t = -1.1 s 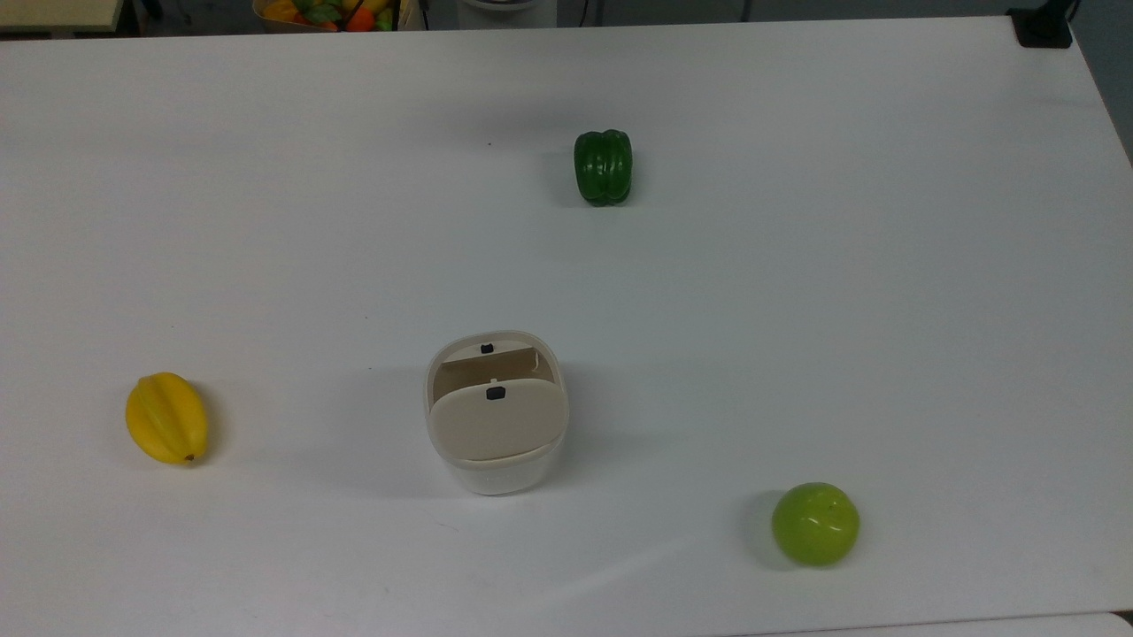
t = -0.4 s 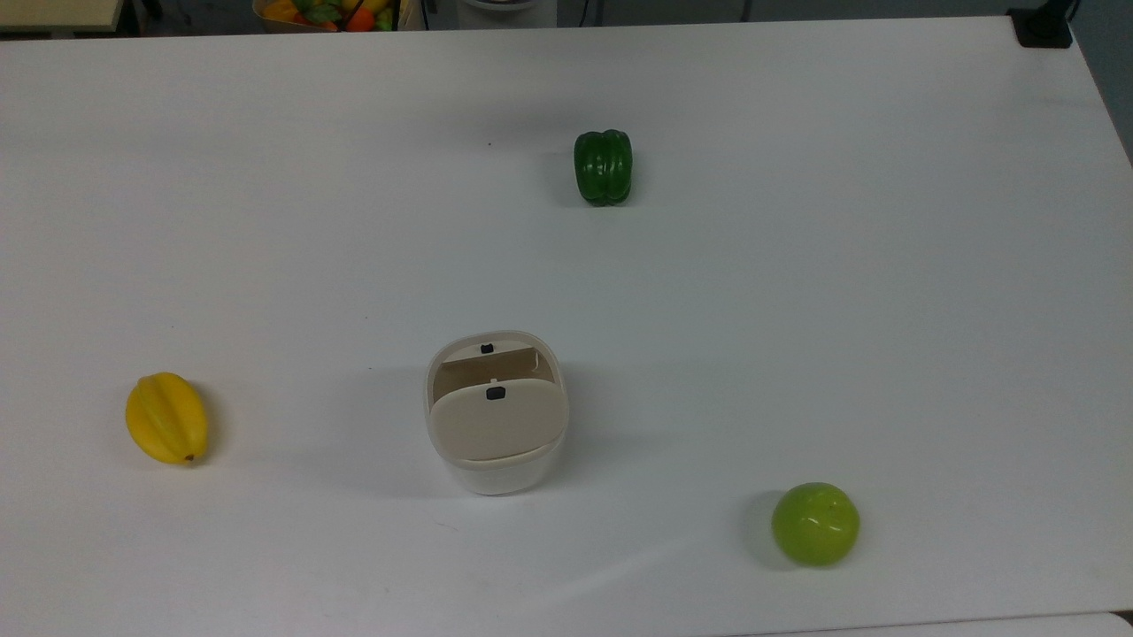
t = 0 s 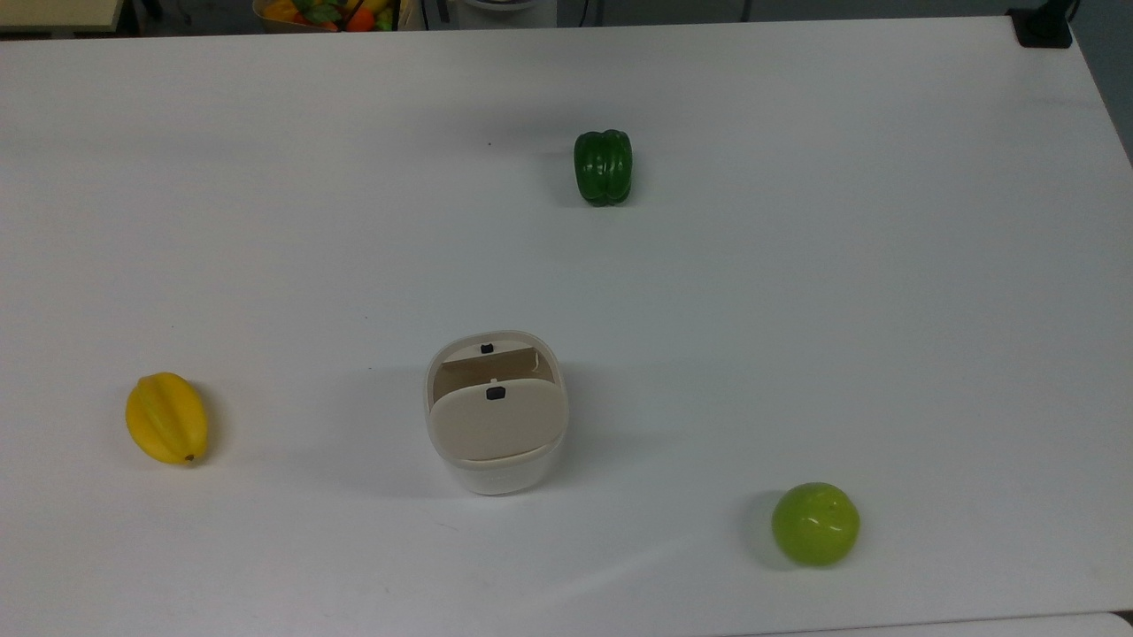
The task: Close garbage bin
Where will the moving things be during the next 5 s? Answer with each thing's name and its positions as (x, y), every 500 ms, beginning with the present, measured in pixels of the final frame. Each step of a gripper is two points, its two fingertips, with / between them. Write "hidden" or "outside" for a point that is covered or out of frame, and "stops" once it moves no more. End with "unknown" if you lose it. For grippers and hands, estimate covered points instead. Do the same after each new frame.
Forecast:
gripper: (352, 4)/(443, 20) (385, 3)/(427, 10) (402, 7)/(410, 8) (394, 61)/(395, 61) (433, 160)/(434, 160) (449, 302)/(450, 302) (436, 350)/(437, 350) (450, 383)/(451, 383) (466, 395)/(467, 395) (472, 402)/(473, 402) (480, 401)/(481, 401)

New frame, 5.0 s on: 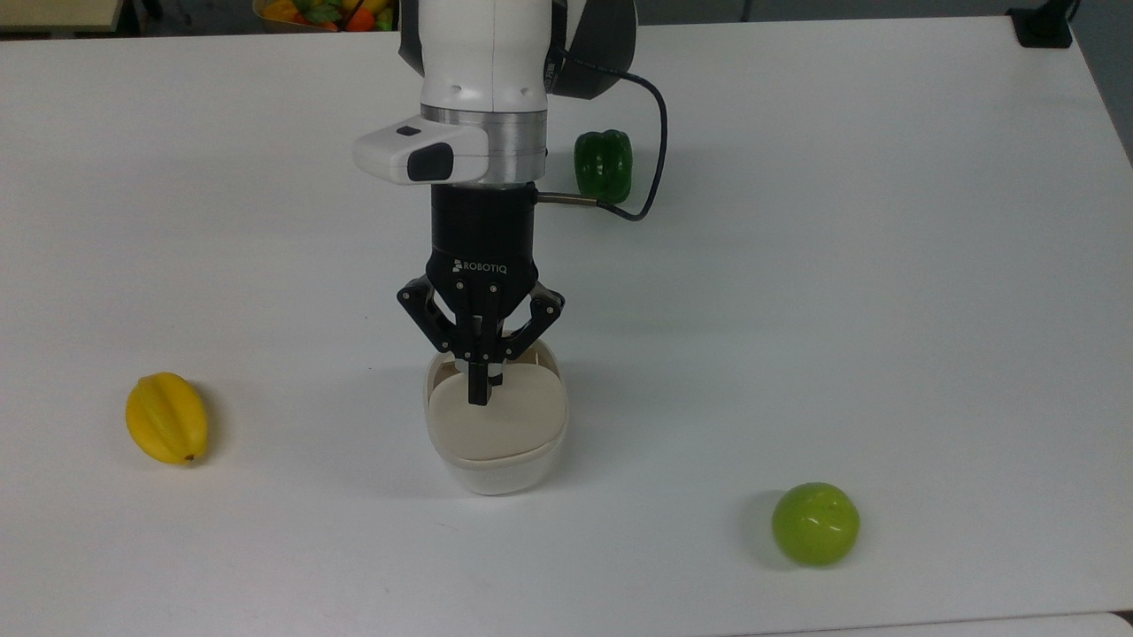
gripper: (480, 401)/(480, 401) (477, 365)/(478, 365) (486, 355)/(487, 355) (491, 354)/(492, 355) (492, 355)/(493, 355) (492, 356)/(493, 356) (493, 356)/(494, 356) (497, 305)/(497, 305) (472, 167)/(517, 180) (439, 54)/(522, 75) (415, 29)/(508, 45)

